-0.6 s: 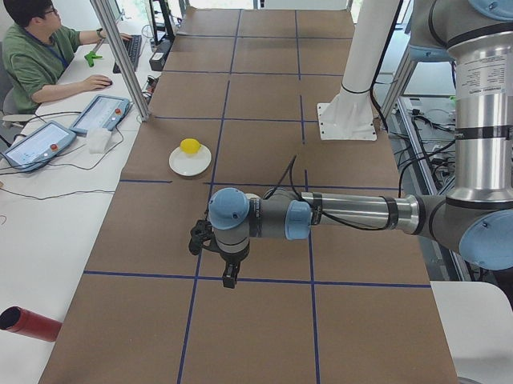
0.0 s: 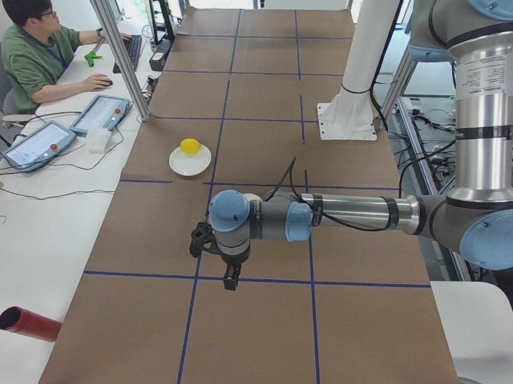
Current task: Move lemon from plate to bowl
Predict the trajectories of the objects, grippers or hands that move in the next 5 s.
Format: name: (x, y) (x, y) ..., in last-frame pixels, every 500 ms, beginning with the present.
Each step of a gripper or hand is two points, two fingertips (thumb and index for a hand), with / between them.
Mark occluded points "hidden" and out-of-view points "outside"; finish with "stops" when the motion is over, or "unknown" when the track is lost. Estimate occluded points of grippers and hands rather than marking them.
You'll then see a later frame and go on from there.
yellow lemon: (190, 146) (190, 146) (190, 146) (190, 146) (190, 146) (190, 146) (190, 146) (190, 146) (190, 147) (181, 140) (189, 147)
robot gripper: (230, 290)/(232, 279) (211, 246)/(213, 236) (192, 201)/(194, 192) (176, 161)/(178, 154) (177, 150)/(179, 143) (179, 146)/(181, 139) (183, 149)/(185, 143) (186, 153)/(188, 146) (187, 153)/(188, 147) (178, 145)/(179, 139) (186, 152)/(187, 146)
human hand on the left: (104, 78)/(112, 81) (104, 77)/(112, 80) (103, 76)/(111, 79) (102, 76)/(110, 77) (100, 73)/(108, 75) (97, 69)/(105, 71) (92, 63)/(98, 66) (88, 58)/(93, 62) stops
human hand on the right: (125, 39)/(132, 38) (110, 51)/(116, 50) (94, 62)/(100, 62) (80, 72)/(86, 73) (75, 75)/(79, 78) (72, 77)/(75, 81) (74, 78)/(77, 81) stops

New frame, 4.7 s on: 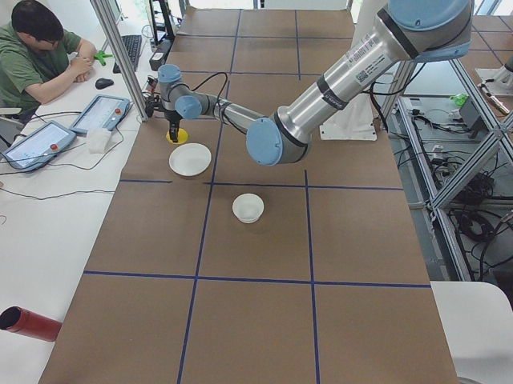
yellow lemon: (177, 137) (197, 154) (218, 172) (237, 188) (245, 197) (250, 203) (248, 207) stops
robot gripper: (174, 142)/(176, 136) (194, 160)/(196, 154) (215, 179)/(217, 172) (234, 196)/(236, 189) (244, 205)/(246, 198) (249, 211)/(250, 204) (247, 215)/(249, 206) (245, 215)/(246, 205) (241, 228)/(243, 217) (236, 251)/(239, 241) (231, 274)/(235, 264)

